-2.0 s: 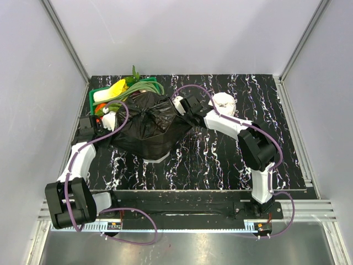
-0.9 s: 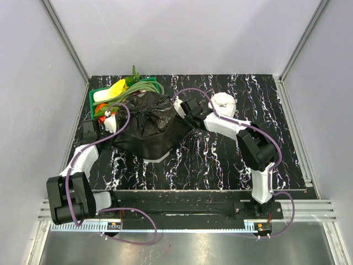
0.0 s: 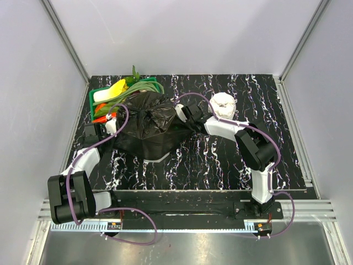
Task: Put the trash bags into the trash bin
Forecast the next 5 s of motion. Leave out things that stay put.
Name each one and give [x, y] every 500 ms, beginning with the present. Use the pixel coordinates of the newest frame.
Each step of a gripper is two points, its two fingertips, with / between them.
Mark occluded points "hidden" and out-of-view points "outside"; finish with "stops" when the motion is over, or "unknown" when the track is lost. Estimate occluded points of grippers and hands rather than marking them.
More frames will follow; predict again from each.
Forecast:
robot's left gripper: [110, 146]/[110, 146] [110, 147]/[110, 147] [97, 138]/[109, 142] [91, 121]/[106, 124] [114, 94]/[129, 105] [142, 107]/[153, 119] [143, 114]/[153, 126] [144, 119]/[154, 133] [144, 123]/[154, 138] [144, 126]/[154, 141] [145, 129]/[154, 144]
robot's right gripper: [200, 124]/[200, 124] [200, 125]/[200, 125] [204, 125]/[210, 118] [198, 124]/[209, 112] [190, 94]/[202, 81] [175, 101]/[185, 87] [182, 107]/[192, 94] [188, 107]/[200, 94] [189, 112]/[201, 99] [190, 113]/[201, 101] [190, 115]/[201, 102]

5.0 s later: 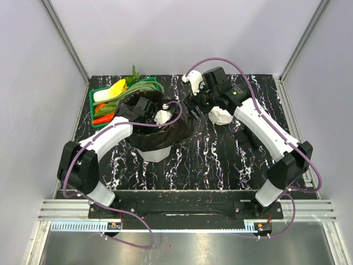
black trash bag: [154, 121] [153, 122] [152, 122] [152, 121] [151, 120] [151, 119] [150, 118] [148, 117] stops
robot's left gripper: [145, 129]/[154, 144] [143, 133]/[152, 148] [142, 135]/[151, 150] [142, 138]/[151, 152] [142, 139]/[151, 154] [143, 141]/[151, 156] [144, 143]/[152, 157] [141, 141]/[150, 155] [141, 141]/[150, 156] [141, 133]/[151, 148] [140, 134]/[149, 149]
robot's right gripper: [190, 115]/[201, 102] [190, 114]/[201, 102] [190, 114]/[201, 102] [190, 115]/[201, 103] [190, 115]/[201, 103] [190, 116]/[201, 104] [190, 116]/[201, 104] [189, 113]/[200, 100] [183, 92]/[196, 78] [177, 95]/[188, 82] [178, 107]/[188, 94]

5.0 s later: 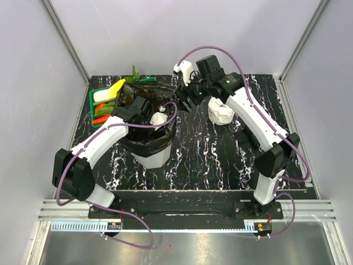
robot's left gripper: [140, 134]/[149, 149] [139, 134]/[149, 149] [140, 134]/[149, 149] [140, 135]/[148, 151] [139, 134]/[148, 150] [139, 133]/[148, 148] [138, 125]/[148, 141] [138, 117]/[150, 133] [137, 116]/[149, 132] [132, 113]/[145, 129] [129, 111]/[143, 128]
robot's right gripper: [179, 108]/[188, 96] [181, 98]/[193, 86] [164, 79]/[175, 66] [155, 95]/[164, 84] [157, 97]/[163, 90] [158, 100]/[160, 97] [157, 100]/[158, 99] [155, 101]/[155, 101] stops

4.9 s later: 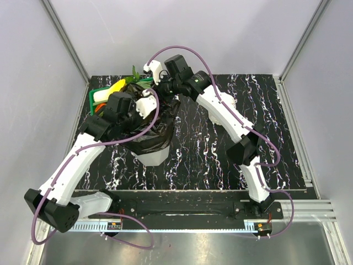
robot's left gripper: [130, 112]/[143, 128] [130, 115]/[144, 131] [133, 117]/[145, 133] [133, 117]/[146, 132] [134, 116]/[147, 132] stops
robot's right gripper: [154, 101]/[154, 101] [152, 104]/[158, 96] [155, 94]/[164, 82] [171, 103]/[180, 90] [167, 123]/[171, 110] [160, 132]/[163, 119] [162, 130]/[163, 125] [166, 126]/[166, 126] [166, 127]/[166, 127] [172, 134]/[172, 134] [170, 134]/[170, 134]

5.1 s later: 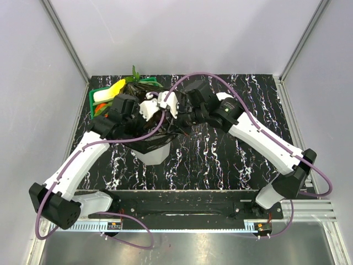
robot's left gripper: [135, 116]/[148, 132] [133, 111]/[146, 128] [129, 107]/[145, 123] [121, 87]/[142, 102] [107, 94]/[130, 107] [94, 109]/[118, 119] [70, 122]/[95, 124] [81, 124]/[104, 126] [93, 123]/[113, 126] [102, 131]/[120, 134] [105, 135]/[123, 140]
robot's right gripper: [168, 131]/[168, 131] [166, 128]/[166, 128] [165, 127]/[165, 127] [169, 133]/[169, 133] [168, 136]/[171, 124] [172, 117]/[179, 104] [176, 105]/[185, 97] [175, 113]/[184, 106] [174, 114]/[182, 108] [173, 121]/[180, 114] [174, 124]/[181, 117]

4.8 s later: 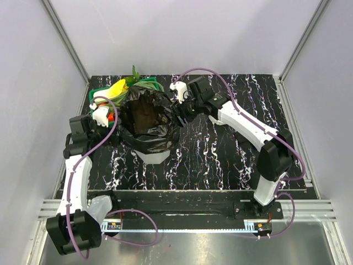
robot's left gripper: [104, 134]/[122, 138] [105, 136]/[122, 141] [100, 131]/[119, 136] [90, 119]/[111, 124] [81, 103]/[104, 107] [75, 90]/[99, 93] [70, 75]/[94, 76] [75, 71]/[97, 72] [81, 76]/[103, 77] [84, 76]/[105, 78] [88, 81]/[109, 83]
robot's right gripper: [173, 125]/[180, 118] [176, 122]/[183, 115] [181, 118]/[188, 110] [188, 112]/[196, 101] [189, 106]/[199, 94] [197, 99]/[210, 87] [230, 78]/[252, 74] [248, 72]/[273, 71] stops

